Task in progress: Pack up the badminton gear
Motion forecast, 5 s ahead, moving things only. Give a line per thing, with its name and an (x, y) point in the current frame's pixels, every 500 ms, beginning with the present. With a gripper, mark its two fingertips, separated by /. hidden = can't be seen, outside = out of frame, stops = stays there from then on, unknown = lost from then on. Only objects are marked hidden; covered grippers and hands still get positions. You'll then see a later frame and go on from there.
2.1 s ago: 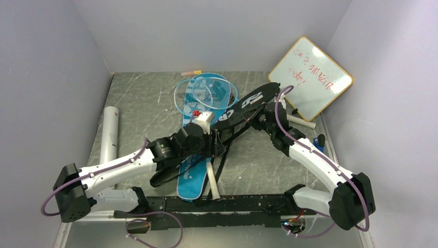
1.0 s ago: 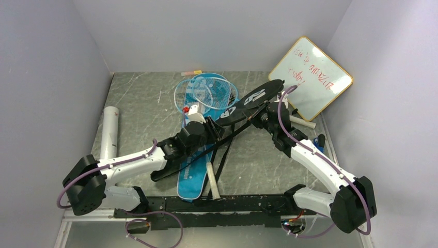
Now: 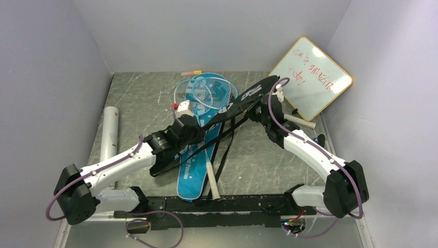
black racket cover: (220, 122) (224, 112) (227, 102) (226, 93) (224, 85) (216, 77) (181, 92) (157, 115) (154, 124) stops
robot's left gripper: (205, 133)/(205, 133) (193, 148)/(193, 148) (190, 154)/(190, 154) (181, 138)/(199, 142) (191, 123)/(208, 130) (198, 119)/(198, 119) (169, 125)/(169, 125) (137, 138)/(151, 137) (151, 126)/(170, 126) (168, 138)/(182, 138) (174, 146)/(189, 144)
robot's right gripper: (243, 105)/(243, 105) (247, 85)/(247, 85) (257, 73)/(258, 73) (242, 67)/(242, 67) (237, 61)/(237, 61) (236, 60)/(236, 61) (190, 61)/(191, 61) (153, 85)/(162, 89) (187, 91)/(200, 90) (199, 136)/(206, 134) (199, 137)/(204, 136)

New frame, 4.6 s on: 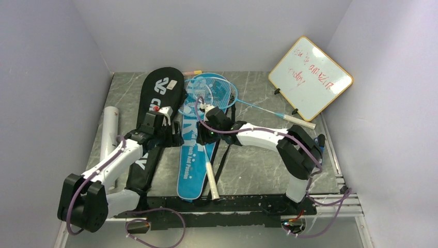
blue racket cover: (202, 132) (202, 132) (205, 129) (205, 128) (195, 128) (190, 129) (190, 129) (190, 129) (192, 127) stops
blue badminton racket: (203, 138) (203, 138) (226, 133) (243, 129) (241, 129) (241, 128) (246, 128) (248, 129) (253, 132) (260, 137) (249, 155)
blue badminton racket: (253, 105) (253, 105) (258, 102) (261, 99) (256, 99) (252, 98) (255, 97) stops
robot's left gripper: (169, 142)/(183, 142) (177, 152)/(192, 150) (181, 148)/(192, 146) (189, 141)/(189, 141) (170, 121)/(170, 121) (173, 136)/(188, 138) (190, 143)/(203, 149) (197, 145)/(202, 147) (200, 137)/(200, 137) (197, 140)/(197, 140) (202, 137)/(202, 137)
robot's right gripper: (198, 141)/(204, 139) (199, 135)/(203, 133) (223, 129)/(223, 128) (247, 121)/(247, 121) (239, 123)/(239, 123) (239, 121)/(240, 121) (246, 120)/(246, 121) (246, 122)/(247, 122) (251, 123)/(251, 123) (260, 128)/(260, 128) (247, 147)/(247, 147)

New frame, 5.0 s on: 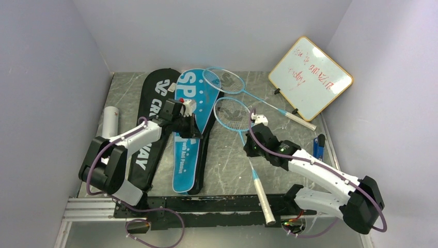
blue racket cover: (194, 127) (194, 127) (195, 128) (196, 134) (198, 139) (200, 143) (200, 144) (200, 144) (201, 144) (203, 141) (205, 140)
blue badminton racket: (248, 157) (248, 158) (242, 161) (228, 161) (220, 153) (214, 146) (214, 147) (214, 147) (210, 146) (207, 144) (205, 143)
robot's left gripper: (202, 137)/(202, 137) (202, 137)/(202, 137) (200, 139)/(200, 139) (206, 144)/(206, 144) (207, 147)/(207, 147) (208, 155)/(208, 155) (206, 158)/(206, 158) (207, 158)/(207, 158) (208, 157)/(208, 157) (211, 154)/(211, 154) (214, 150)/(214, 150)
robot's right gripper: (246, 147)/(247, 147) (247, 150)/(247, 150) (237, 154)/(238, 153) (222, 151)/(223, 151) (218, 138)/(218, 138) (213, 134)/(216, 135) (215, 142)/(222, 143) (218, 178)/(224, 178) (212, 183)/(214, 183) (205, 176)/(207, 176) (197, 175)/(199, 175)

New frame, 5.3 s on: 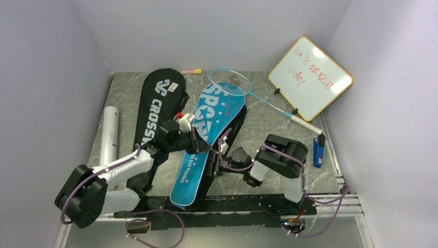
blue racket cover: (209, 140) (203, 138) (198, 136) (196, 136) (196, 135) (198, 136) (202, 137) (208, 135) (214, 125) (215, 121) (219, 124)
blue badminton racket: (264, 101) (264, 101) (264, 101) (264, 101) (264, 101) (264, 101) (258, 105) (250, 100) (249, 115) (257, 154) (245, 158)
robot's left gripper: (212, 148)/(212, 148) (195, 146)/(195, 146) (189, 147)/(194, 149) (190, 143)/(203, 153) (190, 147)/(191, 147) (194, 146)/(194, 146) (200, 149)/(200, 149) (205, 145)/(206, 145) (215, 134)/(215, 134) (214, 126)/(214, 126) (220, 126)/(220, 126)
robot's right gripper: (194, 171)/(197, 172) (208, 153)/(214, 155) (227, 114)/(241, 115) (242, 104)/(258, 107) (253, 95)/(269, 94) (257, 98)/(268, 93) (259, 102)/(262, 101) (249, 98)/(249, 98) (249, 107)/(249, 107) (258, 145)/(259, 145) (245, 149)/(245, 149)

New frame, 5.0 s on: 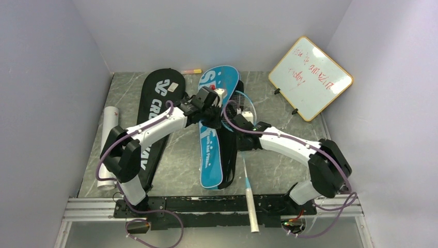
blue racket cover: (219, 124) (217, 127) (213, 131) (211, 133) (211, 134) (212, 136) (214, 139) (221, 138) (224, 138) (224, 144) (223, 145)
blue badminton racket: (244, 158) (237, 156) (235, 157) (234, 157) (234, 157) (230, 150) (225, 141) (227, 140) (228, 143) (229, 148) (227, 150)
robot's left gripper: (220, 127)/(220, 127) (221, 131)/(221, 131) (218, 138)/(218, 138) (216, 141)/(216, 141) (218, 142)/(218, 142) (219, 145)/(219, 145) (222, 149)/(223, 149) (230, 147)/(230, 147) (234, 146)/(234, 146) (221, 147)/(230, 151) (218, 156)/(228, 164)
robot's right gripper: (243, 147)/(243, 147) (228, 139)/(229, 139) (223, 143)/(228, 142) (230, 149)/(238, 147) (237, 171)/(242, 171) (235, 166)/(235, 165) (228, 152)/(228, 152) (225, 149)/(226, 149) (223, 149)/(224, 150) (222, 149)/(229, 151) (230, 157)/(236, 159)

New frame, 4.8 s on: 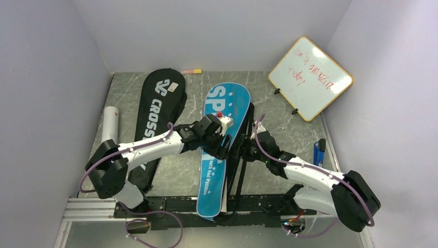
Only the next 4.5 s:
blue racket cover: (223, 145) (223, 146) (223, 146) (223, 145) (222, 144) (222, 144) (224, 142) (224, 141) (225, 137) (226, 135)
blue badminton racket: (227, 150) (227, 150) (227, 150) (227, 149) (226, 148) (226, 148) (228, 146) (228, 145) (228, 142) (228, 139)
robot's left gripper: (217, 151)/(227, 157) (224, 162)/(234, 171) (223, 164)/(232, 171) (228, 166)/(228, 166) (227, 165)/(227, 165) (227, 165)/(227, 165) (217, 161)/(233, 173) (212, 166)/(227, 176) (208, 174)/(223, 185) (207, 169)/(220, 177)
robot's right gripper: (228, 152)/(236, 153) (233, 165)/(236, 166) (234, 164)/(236, 165) (237, 157)/(241, 159) (236, 161)/(240, 164) (234, 160)/(234, 160) (233, 150)/(233, 150) (233, 148)/(233, 148) (232, 145)/(233, 145) (232, 139)/(232, 139)

